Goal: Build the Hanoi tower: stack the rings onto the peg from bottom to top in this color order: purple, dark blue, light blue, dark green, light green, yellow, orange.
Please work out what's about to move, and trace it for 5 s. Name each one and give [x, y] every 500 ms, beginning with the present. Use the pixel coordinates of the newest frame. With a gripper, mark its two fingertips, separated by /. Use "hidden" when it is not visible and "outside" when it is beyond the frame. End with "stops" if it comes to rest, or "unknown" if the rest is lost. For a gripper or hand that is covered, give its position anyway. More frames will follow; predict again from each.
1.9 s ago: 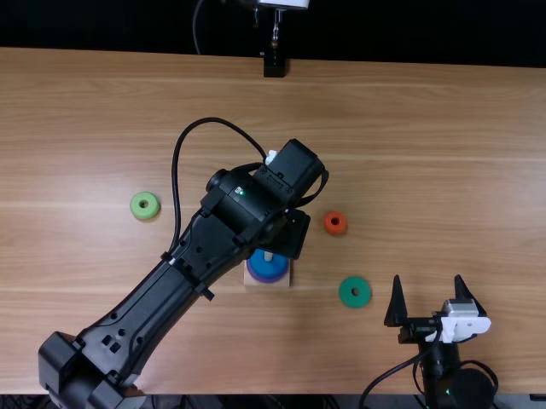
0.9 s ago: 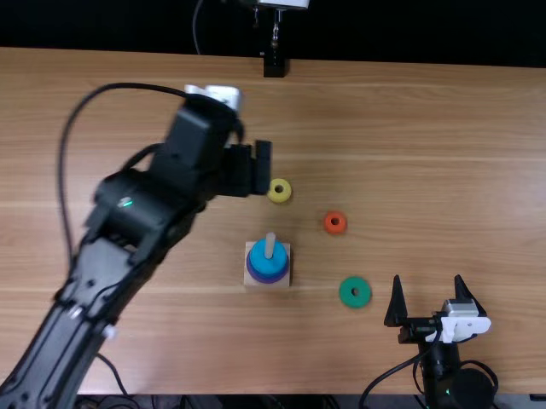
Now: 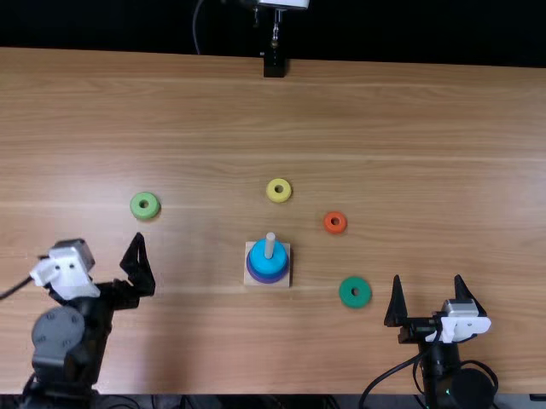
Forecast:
robot's left gripper: [85, 245]/[141, 239] [72, 274]/[129, 270] stops
robot's right gripper: [398, 275]/[456, 274] [398, 275]/[456, 274] [398, 275]/[456, 274] [398, 275]/[456, 274] [398, 275]/[456, 274] [413, 267]/[477, 266] [392, 216]/[456, 208] [346, 239]/[399, 226] [348, 266]/[399, 252] [326, 295]/[372, 276] [323, 296]/[368, 278]

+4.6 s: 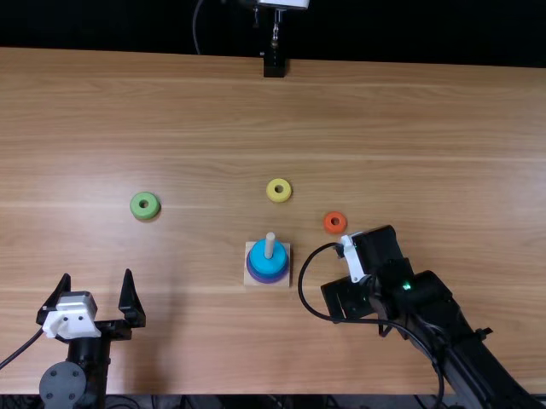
robot's right gripper: [326, 296]/[372, 277] [323, 296]/[367, 278] [328, 297]/[370, 281] [339, 294]/[367, 284] [345, 267]/[376, 256] [302, 240]/[333, 222] [268, 235]/[298, 213] [257, 241]/[285, 218] [252, 245]/[279, 221] [247, 249]/[275, 224] [247, 248]/[274, 223]

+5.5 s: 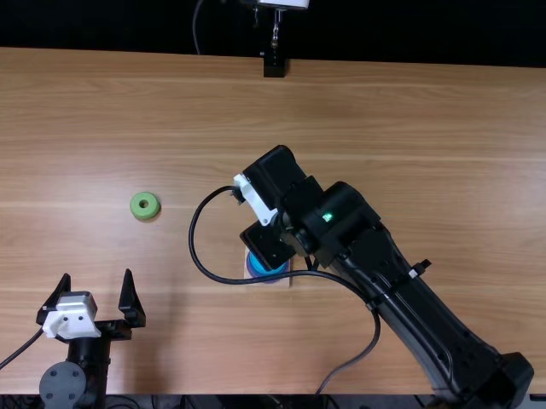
robot's right gripper: [251, 244]/[279, 220] [254, 241]/[282, 219] [234, 222]/[272, 192] [283, 143]/[341, 114] [436, 154]/[516, 145] [458, 254]/[535, 258] [441, 271]/[511, 276] [416, 268]/[477, 272] [407, 274]/[465, 277] stops

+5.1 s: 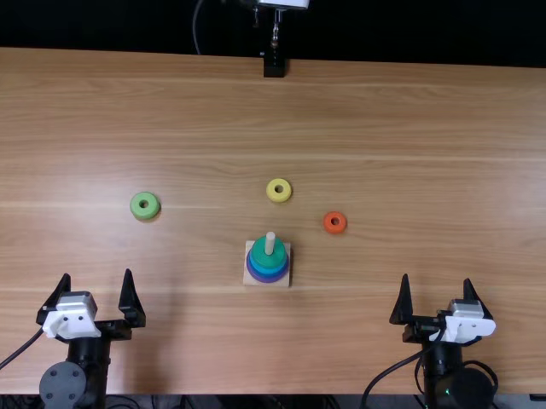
robot's left gripper: [71, 274]/[128, 270] [69, 263]/[127, 257] [70, 214]/[129, 207] [90, 183]/[145, 182] [117, 189]/[167, 194] [114, 202]/[164, 210] [116, 205]/[165, 213] [117, 201]/[165, 209] [117, 203]/[163, 211] [128, 205]/[156, 211] [138, 204]/[168, 212]

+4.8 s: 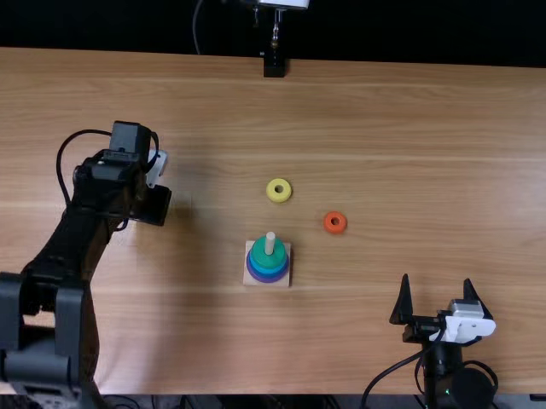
robot's left gripper: [131, 204]/[160, 210] [153, 205]/[185, 212] [208, 213]/[241, 220] [235, 222]/[269, 229] [249, 224]/[283, 231] [250, 224]/[284, 231] [252, 227]/[286, 233] [252, 228]/[286, 234] [253, 237]/[286, 243] [251, 242]/[288, 248] [235, 223]/[287, 228]

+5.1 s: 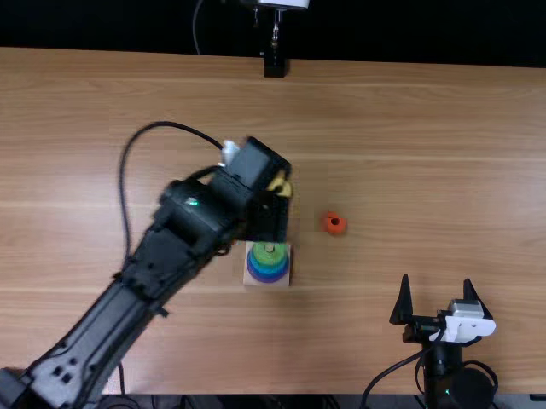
robot's left gripper: [223, 212]/[277, 215] [96, 180]/[163, 177] [63, 251]/[126, 249] [87, 270]/[144, 274] stops
robot's right gripper: [407, 274]/[465, 277] [407, 274]/[465, 277] [407, 274]/[465, 277] [407, 274]/[465, 277] [407, 274]/[465, 277] [407, 274]/[465, 277] [407, 274]/[465, 277] [425, 255]/[489, 260] [426, 176]/[496, 178] [350, 118]/[412, 108] [281, 165]/[329, 144]

